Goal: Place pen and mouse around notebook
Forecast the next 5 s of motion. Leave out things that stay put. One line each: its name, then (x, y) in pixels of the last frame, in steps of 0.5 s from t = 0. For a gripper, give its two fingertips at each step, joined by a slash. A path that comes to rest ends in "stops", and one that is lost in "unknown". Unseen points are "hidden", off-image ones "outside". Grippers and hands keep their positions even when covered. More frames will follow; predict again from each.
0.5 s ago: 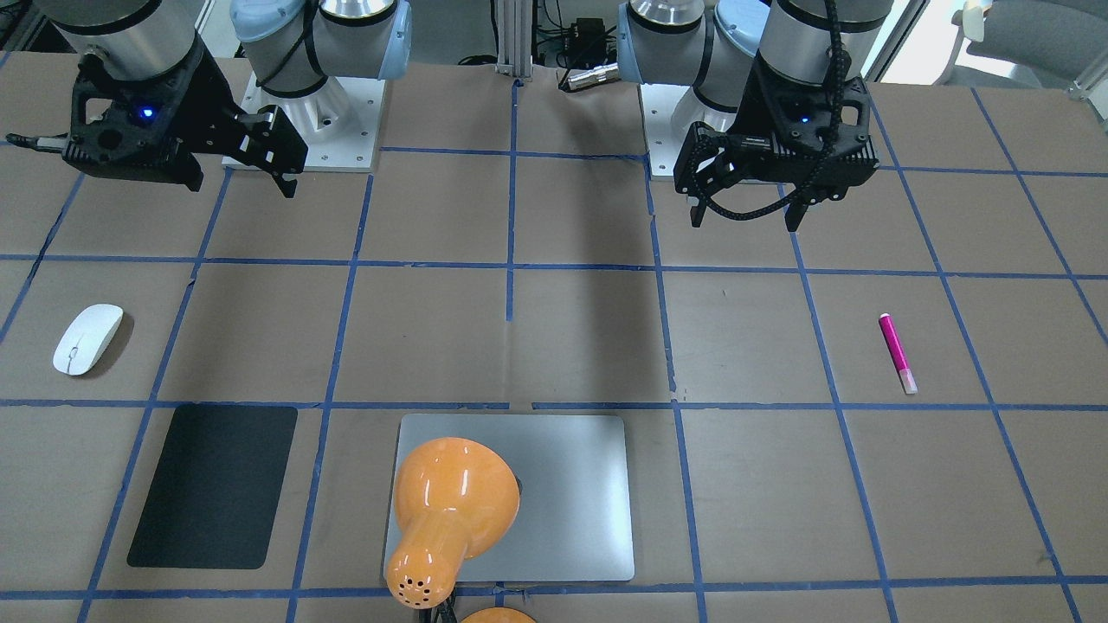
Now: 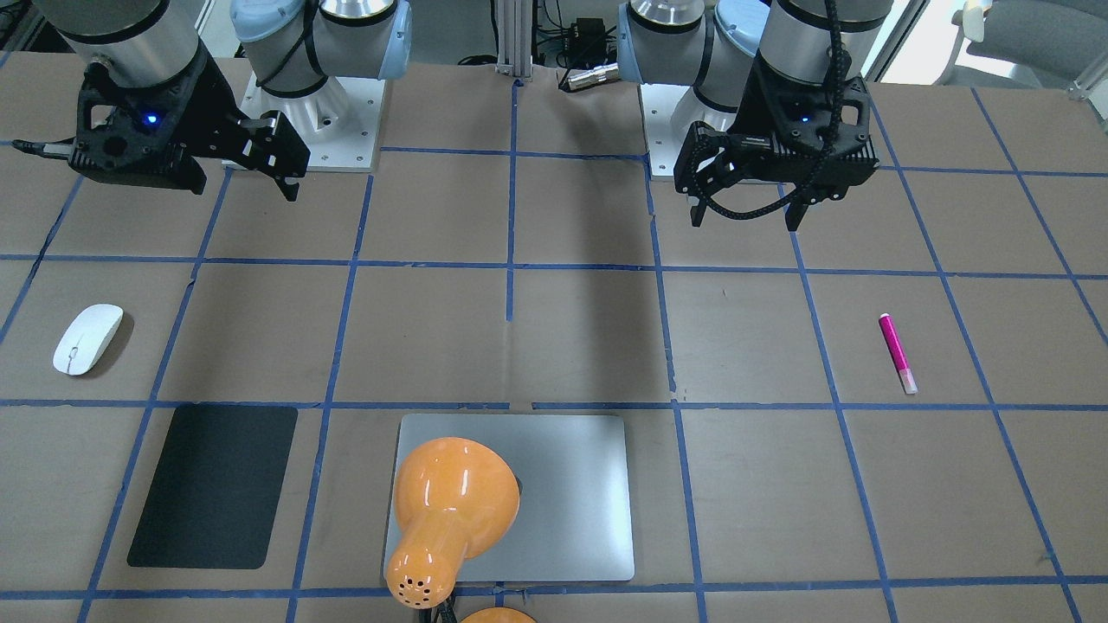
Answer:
pink pen: (897, 353) (897, 353) (897, 353) (897, 353) (897, 353) (897, 353) (897, 353) (894, 347) (798, 340) (688, 332) (579, 325)
robot's left gripper: (785, 227)/(699, 223) (825, 236)/(743, 236) (912, 278)/(843, 278) (945, 328)/(884, 327) (920, 353)/(868, 351) (912, 362)/(880, 362) (901, 362)/(892, 362) (898, 357)/(889, 358) (869, 331)/(861, 334) (739, 323)/(731, 330) (594, 323)/(588, 332)
robot's right gripper: (289, 199)/(204, 193) (216, 226)/(134, 214) (113, 288)/(37, 273) (98, 321)/(32, 305) (104, 332)/(44, 315) (106, 335)/(50, 319) (115, 339)/(60, 324) (118, 341)/(64, 327) (117, 345)/(64, 331) (118, 344)/(73, 332) (112, 342)/(77, 332)

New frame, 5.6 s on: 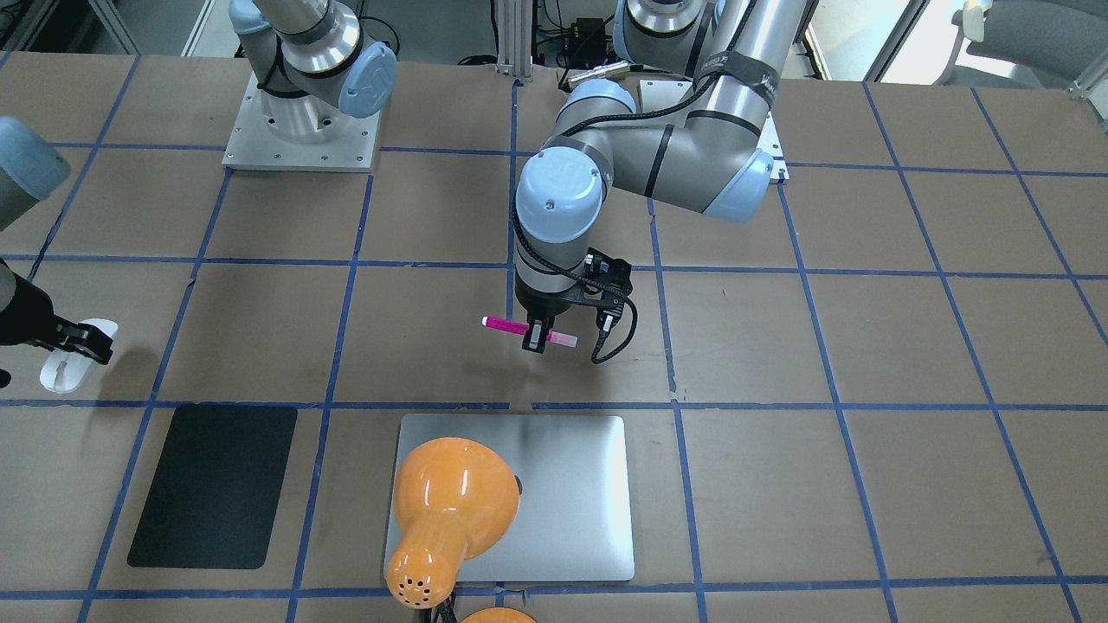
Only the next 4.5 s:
white computer mouse: (78, 355) (121, 402) (165, 450) (192, 475) (205, 478) stops
robot's left gripper: (538, 331)/(535, 340) (523, 340)/(521, 350) (533, 316)/(517, 360) (583, 290)/(541, 323) (665, 236)/(609, 244) (738, 227)/(664, 224) (750, 224)/(670, 220) stops
robot's right gripper: (110, 364)/(70, 356) (161, 407)/(115, 404) (208, 456)/(161, 457) (226, 466)/(180, 470) (233, 470)/(188, 475) (245, 475)/(185, 482) (229, 437)/(154, 444) (224, 321)/(143, 322) (254, 230)/(169, 232) (277, 211)/(193, 211)

